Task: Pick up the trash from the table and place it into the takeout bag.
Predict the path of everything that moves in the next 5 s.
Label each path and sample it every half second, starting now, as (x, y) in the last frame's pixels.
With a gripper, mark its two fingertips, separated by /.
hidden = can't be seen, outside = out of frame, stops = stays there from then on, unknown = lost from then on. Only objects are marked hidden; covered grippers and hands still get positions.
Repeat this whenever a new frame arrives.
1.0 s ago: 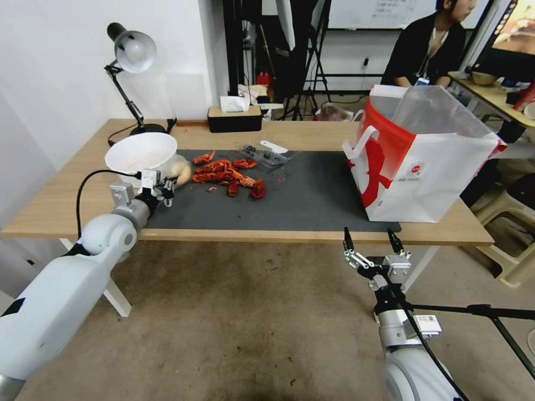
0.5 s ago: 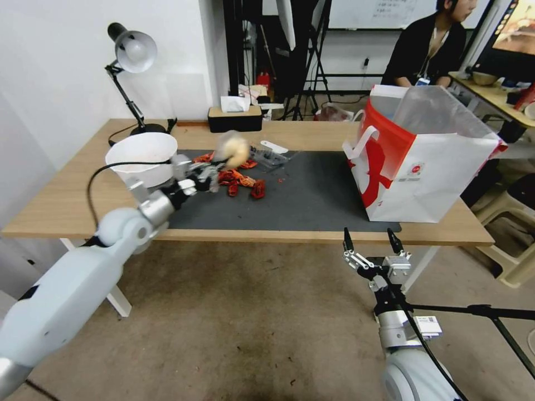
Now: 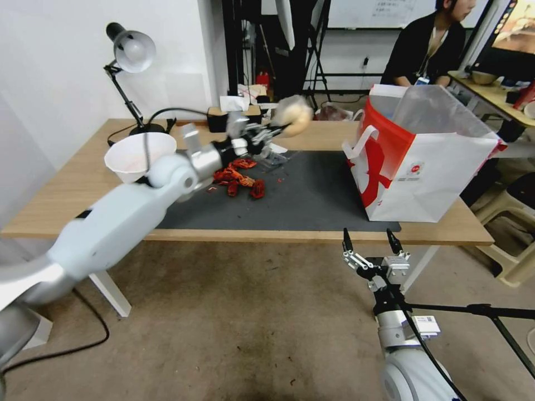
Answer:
bun in clear plastic wrapper: (293, 115) (369, 100) (427, 91) (417, 105) (406, 118) hidden hidden hidden hidden hidden hidden
robot's left gripper: (293, 122)/(293, 122) (390, 84)/(390, 84) (428, 100)/(428, 101) (420, 110)/(420, 110) (408, 100)/(418, 112) (398, 60)/(427, 81) (318, 59)/(352, 67) (258, 79)/(290, 84) (204, 118)/(236, 127) (175, 157)/(210, 166) (154, 194)/(192, 201)

